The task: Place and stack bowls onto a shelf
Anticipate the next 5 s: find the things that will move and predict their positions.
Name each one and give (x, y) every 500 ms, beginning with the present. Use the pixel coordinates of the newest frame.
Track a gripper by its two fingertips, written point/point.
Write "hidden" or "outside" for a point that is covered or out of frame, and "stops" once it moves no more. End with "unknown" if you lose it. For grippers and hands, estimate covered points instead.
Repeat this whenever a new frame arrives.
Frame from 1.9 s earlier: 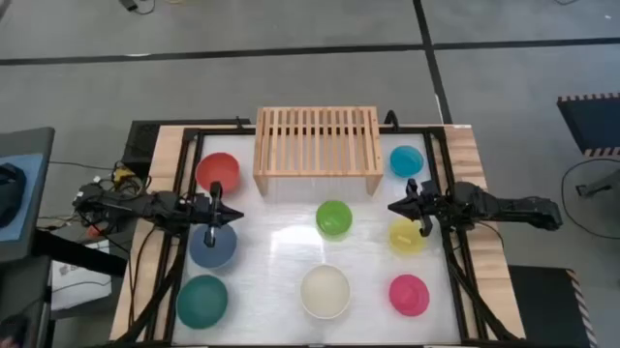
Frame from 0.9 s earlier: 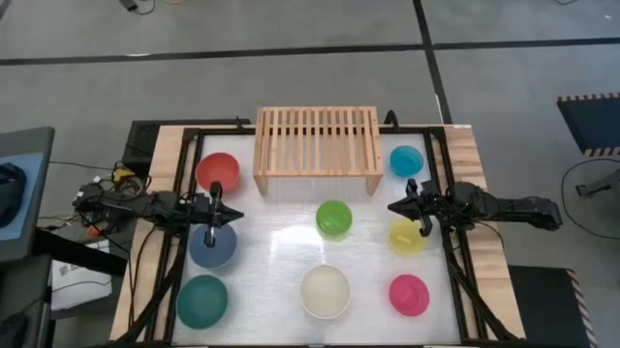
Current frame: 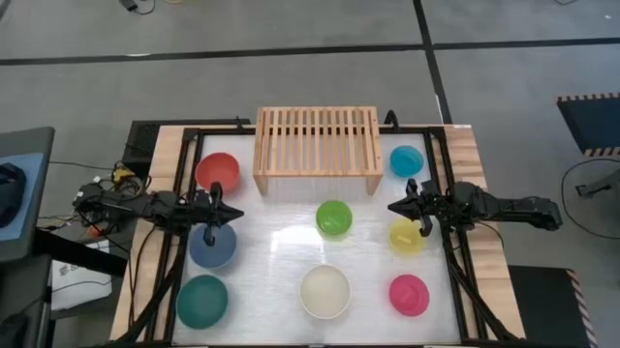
robot's left gripper: (244, 213)/(244, 214) (243, 200)/(243, 200) (243, 200)/(243, 200) (243, 200)/(243, 200) (238, 188)/(240, 194) (234, 176)/(237, 182) (240, 179)/(243, 185) (238, 175)/(241, 181) (237, 174)/(240, 180) (233, 168)/(237, 174) (232, 165)/(237, 171)
robot's right gripper: (388, 207)/(387, 206) (388, 207)/(387, 206) (388, 207)/(387, 206) (387, 200)/(387, 199) (398, 168)/(398, 167) (408, 152)/(413, 151) (413, 142)/(424, 141) (414, 150)/(426, 149) (416, 159)/(426, 157) (416, 161)/(426, 160) (411, 171)/(420, 170)

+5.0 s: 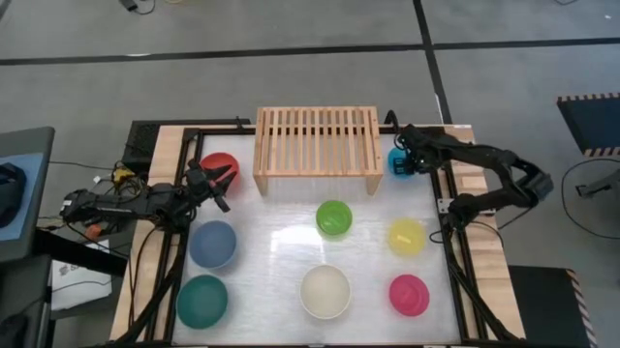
translucent cyan bowl: (405, 162) (404, 159) (405, 128) (388, 132) (372, 137) (356, 141) stops
lime green bowl: (334, 218) (334, 218) (334, 218) (334, 218) (334, 218) (334, 218) (334, 218) (334, 218) (334, 218) (337, 222) (342, 203)
robot's left gripper: (232, 165)/(237, 171) (234, 167)/(238, 173) (235, 169)/(239, 175) (235, 169)/(239, 175) (235, 169)/(239, 175) (236, 170)/(240, 177) (251, 189)/(252, 197) (274, 189)/(275, 196) (283, 189)/(285, 196) (281, 185)/(283, 192) (281, 185)/(283, 192)
robot's right gripper: (411, 171)/(420, 170) (419, 158)/(419, 158) (417, 126)/(417, 126) (381, 124)/(381, 124) (367, 132)/(370, 131) (371, 126)/(383, 120) (360, 185)/(369, 179) (351, 210)/(361, 204) (345, 214)/(354, 209) (349, 215)/(350, 214) (352, 201)/(352, 201)

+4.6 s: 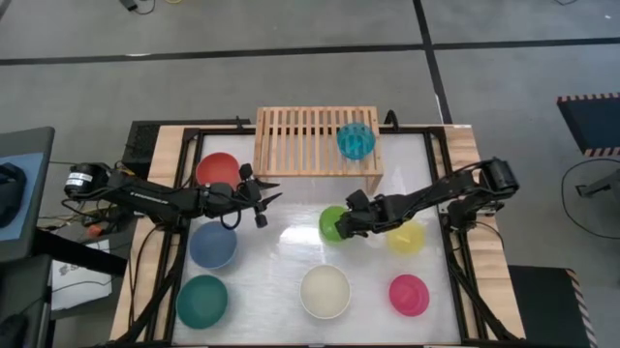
lime green bowl: (337, 223) (343, 198) (352, 153) (359, 137) stops
yellow bowl: (407, 236) (407, 236) (407, 236) (407, 236) (407, 236) (407, 236) (406, 236) (405, 235) (403, 232) (377, 232) (335, 238)
robot's left gripper: (281, 185)/(283, 192) (281, 184)/(283, 191) (280, 181)/(282, 188) (278, 178)/(281, 185) (276, 175)/(279, 182) (273, 177)/(277, 183) (277, 179)/(280, 185) (280, 180)/(283, 187) (280, 180)/(283, 187) (284, 188)/(286, 196) (310, 227)/(307, 234)
robot's right gripper: (350, 214)/(350, 214) (355, 191)/(355, 190) (369, 141)/(369, 141) (377, 128)/(378, 128) (374, 129)/(382, 127) (369, 172)/(375, 166) (380, 236)/(386, 228) (387, 244)/(394, 238) (392, 240)/(393, 238) (374, 240)/(374, 239) (339, 256)/(339, 255)

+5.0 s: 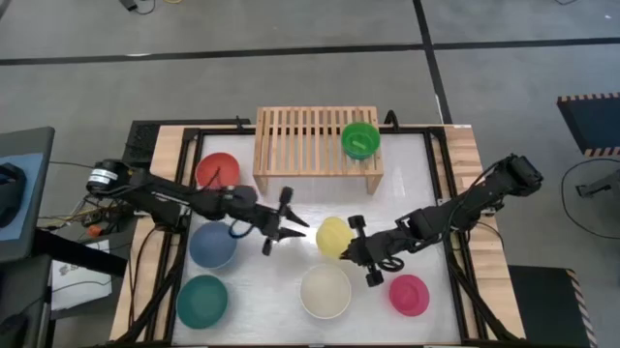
yellow bowl: (335, 238) (338, 236) (337, 235) (337, 217) (345, 166) (355, 137) (360, 127) (361, 128) (361, 132) stops
robot's left gripper: (310, 227)/(307, 234) (324, 234)/(318, 242) (327, 239)/(323, 242) (326, 227)/(326, 227) (338, 188)/(338, 188) (345, 150)/(345, 150) (359, 144)/(359, 144) (353, 143)/(353, 143) (353, 134)/(349, 145) (323, 170)/(317, 180) (303, 205)/(299, 213)
robot's right gripper: (339, 256)/(339, 255) (345, 255)/(345, 255) (346, 254)/(345, 253) (347, 246)/(344, 237) (376, 213)/(379, 202) (378, 213)/(382, 204) (379, 214)/(382, 206) (380, 215)/(383, 208) (381, 214)/(385, 207) (390, 227)/(394, 221) (405, 275)/(408, 269)

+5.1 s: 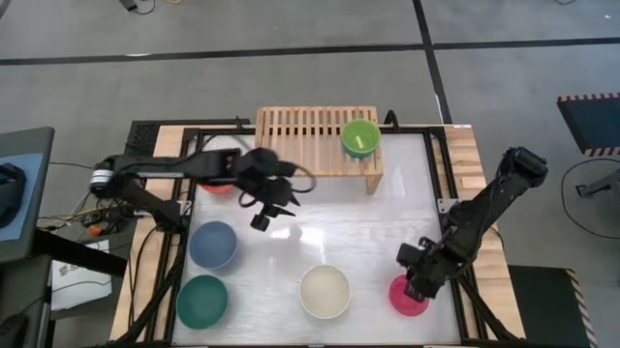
pink bowl: (409, 295) (409, 288) (409, 287) (411, 289) (407, 288) (394, 272) (381, 257) (370, 237) (367, 200) (363, 163) (361, 134)
robot's left gripper: (299, 206)/(296, 214) (281, 196)/(281, 205) (282, 189)/(283, 198) (281, 195)/(281, 204) (281, 193)/(282, 202) (280, 194)/(280, 202) (279, 192)/(280, 198) (279, 193)/(280, 197) (277, 191)/(277, 195) stops
robot's right gripper: (406, 281)/(408, 274) (406, 280)/(408, 275) (402, 266)/(404, 260) (409, 273)/(414, 260) (411, 273)/(414, 262) (405, 277)/(408, 265) (405, 271)/(405, 271) (365, 207)/(365, 206) (366, 123)/(367, 122) (376, 116)/(379, 114) (372, 121)/(381, 115)

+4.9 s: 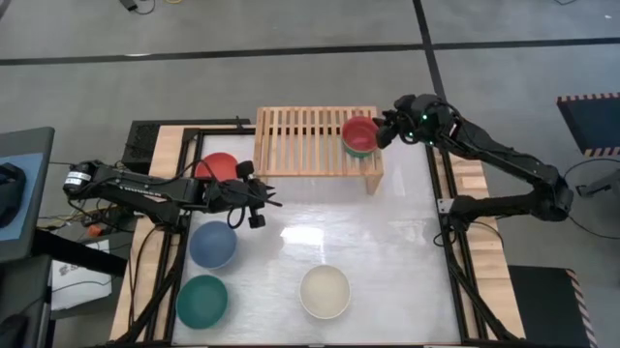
cream white bowl: (325, 292) (325, 292) (325, 292) (325, 292) (322, 290) (310, 286) (297, 227) (286, 142) (286, 134) stops
robot's left gripper: (275, 189)/(276, 192) (276, 195)/(276, 198) (309, 241)/(306, 251) (323, 245)/(321, 257) (319, 265)/(318, 276) (313, 265)/(313, 265) (302, 225)/(302, 225) (272, 121)/(272, 121) (274, 116)/(275, 117) (261, 103)/(269, 110) (231, 118)/(239, 125)
robot's right gripper: (373, 119)/(382, 113) (365, 157)/(371, 149) (367, 178)/(375, 170) (369, 176)/(377, 168) (371, 177)/(380, 170) (371, 182)/(379, 175) (379, 183)/(385, 177) (378, 183)/(385, 177) (378, 183)/(385, 177) (378, 183)/(385, 177) (378, 188)/(384, 182)

